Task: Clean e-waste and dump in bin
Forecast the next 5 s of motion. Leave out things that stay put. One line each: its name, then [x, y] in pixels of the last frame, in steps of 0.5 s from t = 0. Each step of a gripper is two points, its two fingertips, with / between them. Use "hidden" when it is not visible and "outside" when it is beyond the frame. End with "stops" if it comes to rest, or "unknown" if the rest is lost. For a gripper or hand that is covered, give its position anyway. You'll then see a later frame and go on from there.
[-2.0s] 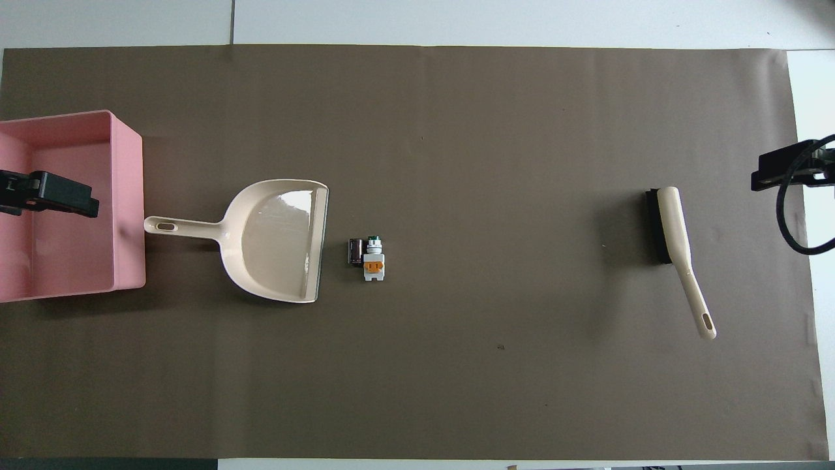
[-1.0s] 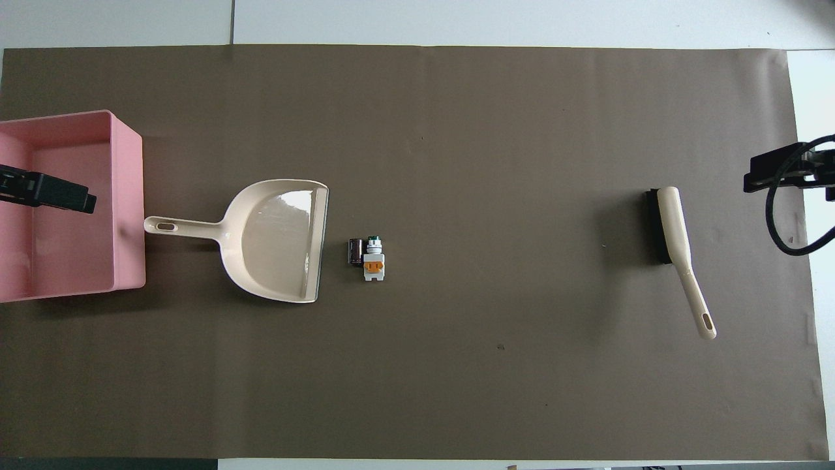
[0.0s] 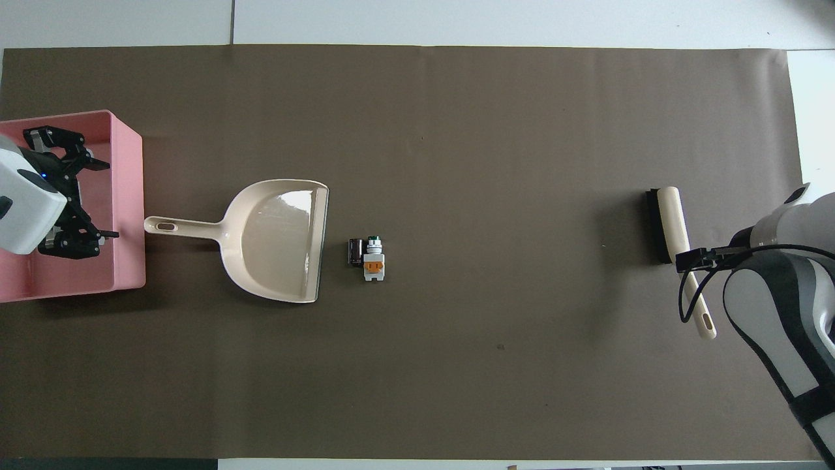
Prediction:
beige dustpan: [258, 240] [258, 240] [258, 240] [258, 240] [258, 238] [256, 227] [242, 230] [257, 246] [271, 249] stops
beige hand brush with black bristles: [678, 255] [678, 255] [678, 255] [678, 255] [678, 255] [678, 253] [609, 245] [512, 274] [446, 277] [408, 287] [380, 297]
robot's left gripper: [106, 230]/[96, 167] [160, 238]/[160, 182] [180, 235]/[182, 186] [196, 248]/[195, 201] [197, 246]/[196, 208] [200, 236]/[200, 219] [183, 233]/[183, 216] [196, 250]/[198, 233] [210, 254]/[211, 236] [212, 255]/[213, 238] [212, 260]/[213, 243]
robot's right gripper: [732, 263]/[681, 265] [721, 280]/[672, 285] [714, 286]/[669, 290] [707, 287]/[672, 290] [698, 288]/[677, 290] [693, 289]/[680, 289] [625, 276]/[610, 275] [518, 309]/[503, 309] [460, 313]/[446, 314] [416, 313]/[403, 314] [397, 323]/[385, 325]

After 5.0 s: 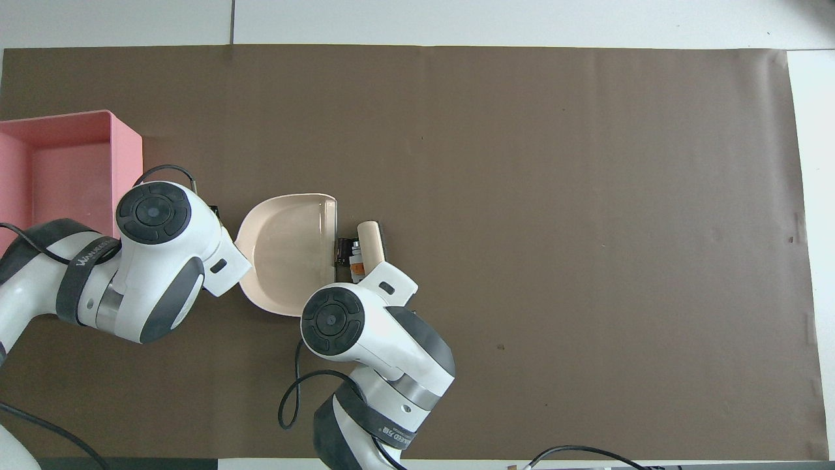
beige dustpan: [271, 253] [271, 253] [271, 248] [269, 244] [195, 209] [51, 201] [13, 214] [0, 216] [0, 211] [41, 207] [175, 228]
beige hand brush with black bristles: [377, 298] [318, 299] [312, 295] [412, 261] [591, 205] [685, 213] [682, 232] [677, 243] stops
dark cylindrical capacitor: [344, 252] [269, 238] [263, 231] [261, 226] [187, 194] [42, 187] [12, 198] [77, 229] hidden hidden hidden
grey push-button switch: [359, 262] [301, 266] [297, 263] [298, 256] [224, 224] [82, 218] [32, 232] [44, 239] [90, 234] hidden hidden
robot's left gripper: [212, 261]/[213, 244] [213, 264]/[214, 247] [214, 259]/[214, 243] [212, 255]/[212, 238] [128, 226]/[127, 207] outside outside outside outside outside [112, 220]/[117, 201]
robot's right gripper: [393, 324]/[381, 326] [330, 333]/[317, 335] [326, 330]/[312, 332] [431, 296]/[415, 295] [614, 240]/[598, 239] [703, 250]/[689, 250] [697, 269]/[684, 270] [693, 278]/[680, 279] [693, 280]/[681, 281] [695, 280]/[679, 281] [735, 241]/[684, 245]

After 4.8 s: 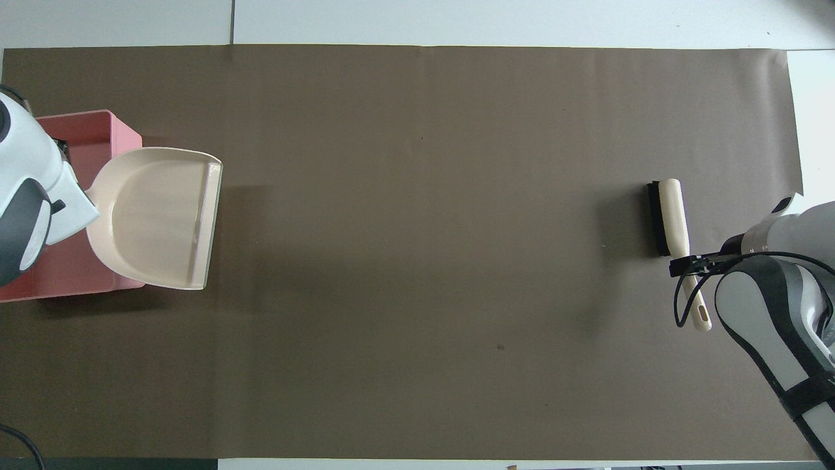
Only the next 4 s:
beige dustpan: [137, 215] [251, 252] [265, 259] stops
robot's left gripper: [53, 209]/[58, 189] [188, 249]/[191, 232] [201, 258]/[204, 241] [196, 264]/[198, 235] [159, 274]/[122, 237] [145, 233]/[87, 218] [80, 198]/[8, 186] [78, 197]/[4, 192] [80, 199]/[6, 195]
robot's right gripper: [716, 266]/[675, 268] [754, 207]/[696, 205] outside/[773, 187] outside/[774, 191] outside/[769, 193] outside/[773, 198] outside/[770, 199] outside/[761, 201] outside/[757, 201]

